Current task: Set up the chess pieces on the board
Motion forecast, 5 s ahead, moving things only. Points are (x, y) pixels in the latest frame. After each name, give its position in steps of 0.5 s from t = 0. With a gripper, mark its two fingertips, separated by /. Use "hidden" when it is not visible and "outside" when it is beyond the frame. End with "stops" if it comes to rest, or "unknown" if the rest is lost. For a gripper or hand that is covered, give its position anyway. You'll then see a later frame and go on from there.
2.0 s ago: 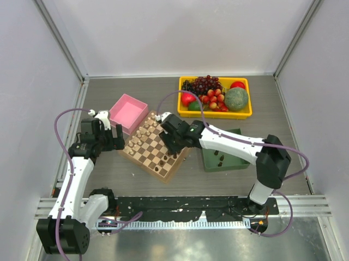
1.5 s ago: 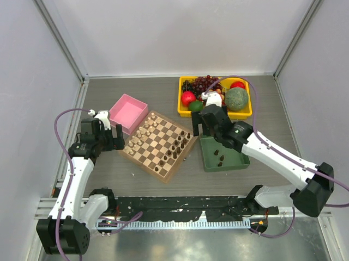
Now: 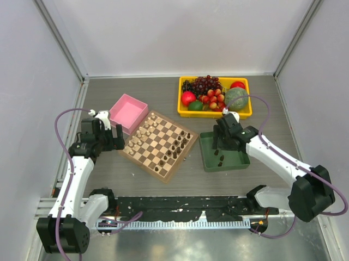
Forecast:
dark chess piece: (216, 152) (216, 152) (216, 152) (216, 152) (216, 152) (216, 152) hidden hidden (171, 161) stops
robot's right gripper: (215, 146)/(228, 147) (213, 144)/(231, 146) (213, 147)/(223, 147) (214, 151)/(220, 150) (215, 151)/(219, 151) (216, 151)/(218, 151) (209, 139)/(211, 139) (187, 159)/(189, 158) (174, 160)/(176, 159) (171, 159)/(173, 158) (172, 160)/(173, 159)

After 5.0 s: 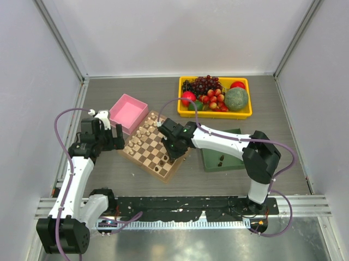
robot's right gripper: (172, 160)/(173, 159) (172, 158)/(174, 157) (172, 159)/(174, 158) (171, 160)/(173, 159) (170, 160)/(173, 159) (170, 160)/(173, 158) (169, 160)/(174, 157) (169, 152)/(175, 148) (171, 153)/(176, 150) stops

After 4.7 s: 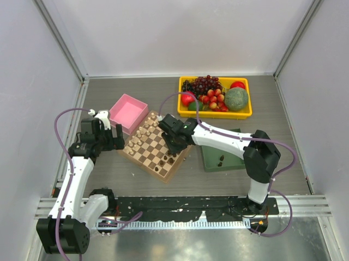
robot's right gripper: (172, 153)/(176, 151) (173, 153)/(175, 152) (173, 153)/(175, 152) (174, 154)/(176, 153) (173, 155)/(177, 152) (173, 148)/(181, 145) (217, 152)/(227, 153) (218, 154)/(227, 155) (219, 154)/(225, 155) (222, 156)/(223, 156) (213, 139)/(214, 139)

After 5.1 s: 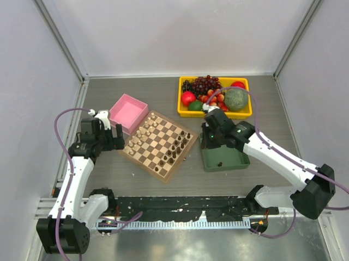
dark chess piece: (220, 164) (220, 164) (220, 164) (220, 164) (220, 164) (220, 164) (220, 164) (220, 164) (220, 164) (220, 164) (227, 165)
robot's right gripper: (203, 145)/(204, 145) (176, 162)/(177, 162) (167, 165)/(168, 164) (165, 165)/(166, 164) (166, 165)/(166, 164) (167, 166)/(168, 165) (165, 165)/(168, 163) (164, 163)/(169, 159) (201, 146)/(210, 144) (198, 152)/(206, 150) (211, 158)/(211, 158)

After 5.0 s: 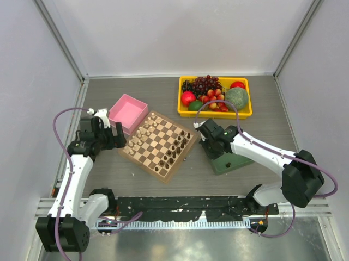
dark chess piece: (228, 165) (230, 165) (230, 165) (230, 165) (229, 163) (232, 167) (233, 157) (234, 150) stops
green square tray: (227, 150) (227, 150) (227, 150) (227, 150) (225, 148) (220, 154) (219, 148) (220, 144) stops
robot's right gripper: (211, 158)/(211, 158) (208, 159)/(220, 154) (230, 146)/(248, 158) (239, 157)/(249, 167) (243, 159)/(245, 160) (244, 156)/(244, 156) (236, 142)/(238, 143) (229, 132)/(240, 132) (225, 141)/(234, 142) (228, 149)/(237, 150) (231, 149)/(238, 149)

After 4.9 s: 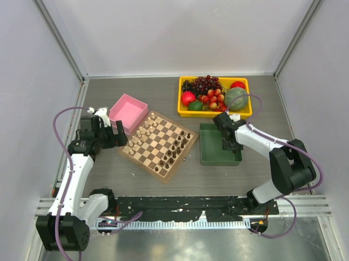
robot's left gripper: (108, 141)/(127, 139) (108, 140)/(127, 138) (108, 140)/(127, 138) (109, 141)/(127, 138) (108, 140)/(127, 138) (108, 140)/(127, 138) (107, 140)/(125, 137) (102, 141)/(121, 137) stops
robot's right gripper: (231, 149)/(238, 149) (232, 149)/(237, 149) (233, 149)/(236, 149) (228, 138)/(230, 138) (217, 135)/(220, 135) (191, 151)/(193, 150) (165, 167)/(167, 165) (162, 171)/(163, 169) stops

